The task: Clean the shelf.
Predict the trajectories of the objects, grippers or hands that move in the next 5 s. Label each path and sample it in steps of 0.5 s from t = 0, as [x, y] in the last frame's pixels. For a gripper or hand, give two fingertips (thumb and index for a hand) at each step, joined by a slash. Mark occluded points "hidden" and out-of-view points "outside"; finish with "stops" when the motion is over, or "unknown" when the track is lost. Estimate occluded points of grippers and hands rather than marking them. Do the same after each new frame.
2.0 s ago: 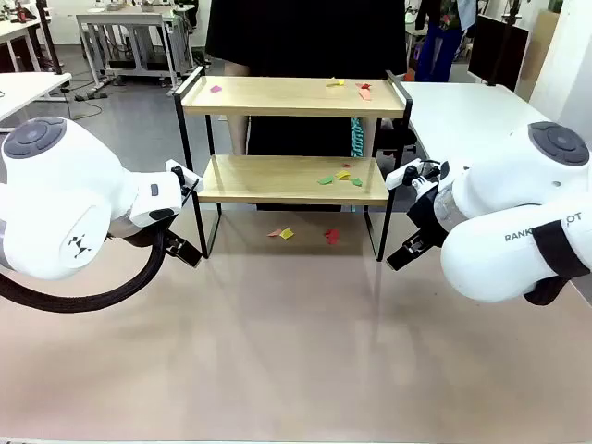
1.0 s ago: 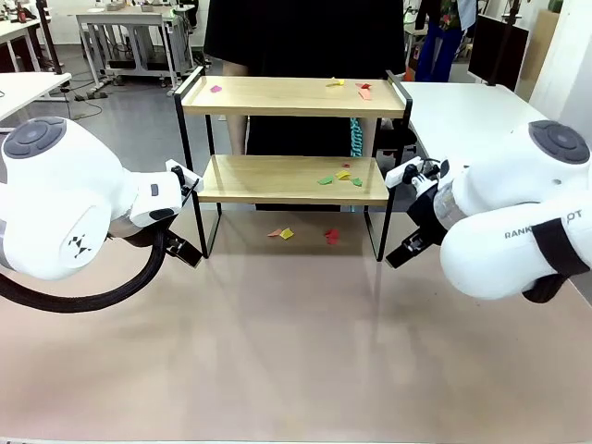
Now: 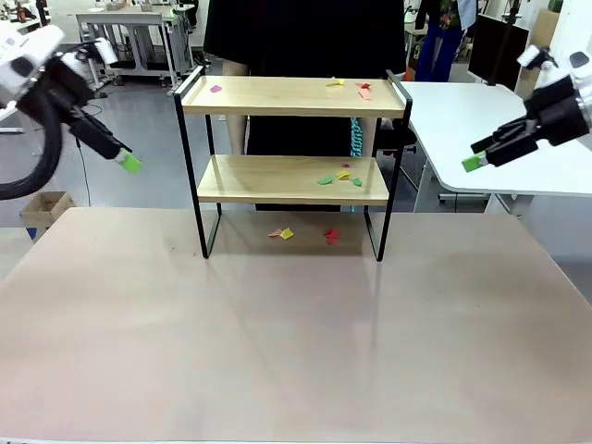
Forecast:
robot's left gripper: [136, 170]/[130, 157] [93, 183]/[103, 166] [95, 182]/[104, 165] [98, 178]/[109, 162] [80, 176]/[100, 154] [75, 172]/[94, 149] [73, 166]/[92, 144] stops
robot's right gripper: [471, 154]/[463, 167] [490, 178]/[498, 192] [490, 174]/[498, 188] [497, 171]/[506, 184] [516, 160]/[527, 174] [520, 161]/[530, 174] [523, 157]/[532, 170] stops

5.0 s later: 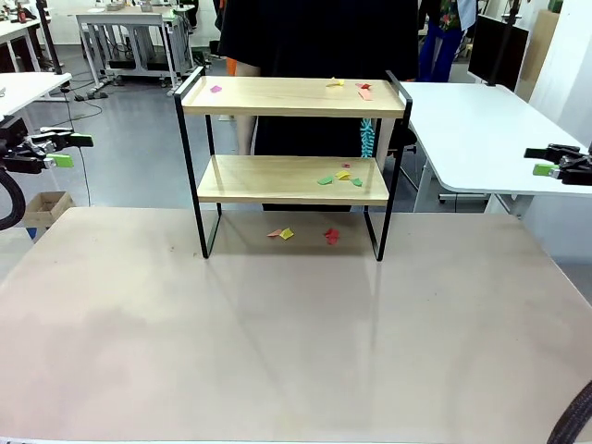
turquoise microfiber duster: [367, 146] [399, 135] [431, 123] [446, 118] [444, 118] [443, 117] [440, 117] [436, 117] [434, 118] stops
hand on the right: outside outside [469, 127]/[450, 145] [472, 126]/[451, 144] [471, 125]/[450, 144] [469, 125]/[448, 144] [466, 125]/[445, 143] [461, 125]/[440, 143] [459, 125]/[439, 144] stops
robot's right gripper: [523, 156]/[532, 170] [523, 156]/[532, 170] [523, 156]/[532, 170] [523, 156]/[532, 170] [523, 156]/[532, 170] [523, 156]/[532, 170] [553, 125]/[558, 136] [574, 73]/[561, 78] [537, 87]/[504, 97] [539, 87]/[506, 96] [509, 97]/[473, 104]

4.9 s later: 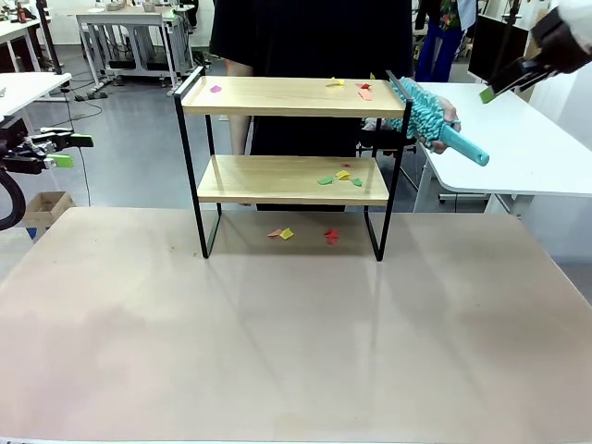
turquoise microfiber duster: [431, 118] [430, 118] [430, 118] [429, 117] [429, 117] [431, 118] [431, 124] [431, 126] [431, 127] [445, 121] [500, 135]
robot's right gripper: [516, 92]/[481, 100] [495, 119]/[457, 126] [485, 137]/[448, 144] [478, 149]/[445, 155] [471, 152]/[448, 156] [463, 150]/[458, 151] [467, 152]/[461, 153] [465, 154]/[460, 155] [465, 154]/[460, 155] [469, 151]/[464, 152] [570, 140]/[565, 142]

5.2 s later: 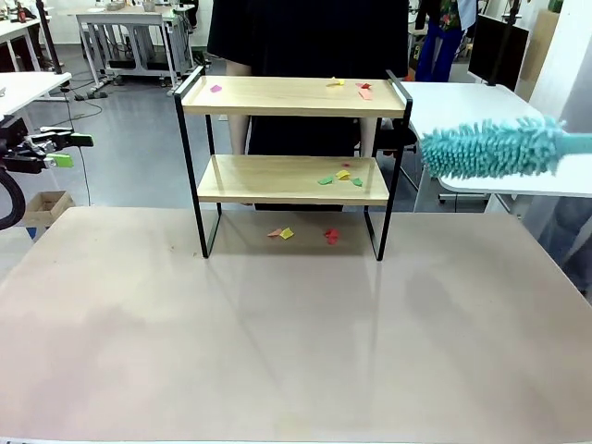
turquoise microfiber duster: [529, 148] [548, 236] [542, 292] [530, 299] [529, 300] [529, 300] [529, 300] [529, 300] [513, 300] [447, 279] [354, 245]
robot's right gripper: outside outside outside outside outside outside outside outside outside [529, 264]/[530, 268] [407, 245]/[403, 247]

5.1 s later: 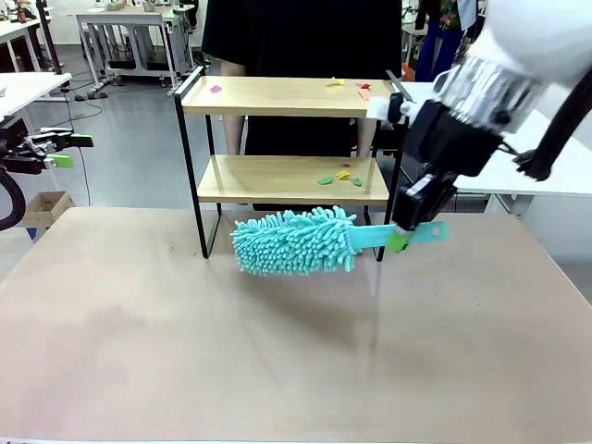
turquoise microfiber duster: [336, 239] [337, 241] [305, 242] [277, 243] [261, 245] [260, 246] [262, 241] [252, 239] [239, 238] [228, 239] [227, 242]
robot's right gripper: [394, 247]/[389, 248] [395, 249]/[390, 251] [357, 250]/[352, 252] [308, 271]/[301, 272] [285, 277]/[278, 277] [279, 278]/[272, 278] [273, 267]/[266, 267] [251, 273]/[244, 273] [227, 271]/[220, 270] [221, 269]/[214, 269] [216, 278]/[210, 278]

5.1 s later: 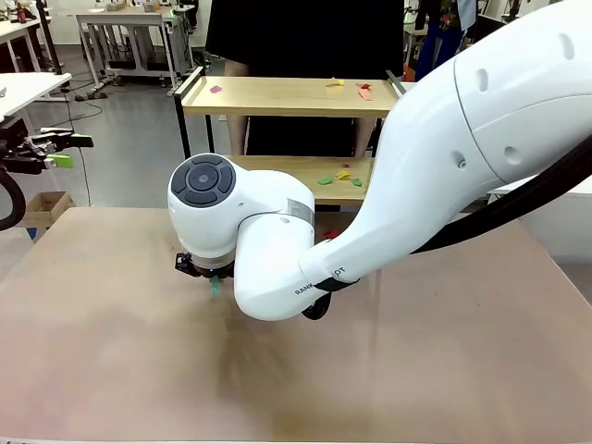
turquoise microfiber duster: [227, 243] [254, 242] [281, 241] [321, 241] [358, 240] [369, 240] [364, 238] [346, 235] [291, 242] [357, 268] [396, 284]
robot's right gripper: [217, 278]/[211, 277] [227, 273]/[221, 272] [272, 274]/[266, 273] [322, 274]/[315, 273] [380, 281]/[373, 280] [380, 275]/[374, 274] [371, 264]/[364, 263] [366, 257]/[359, 257] [335, 267]/[329, 268] [400, 280]/[396, 281] [525, 300]/[523, 300]

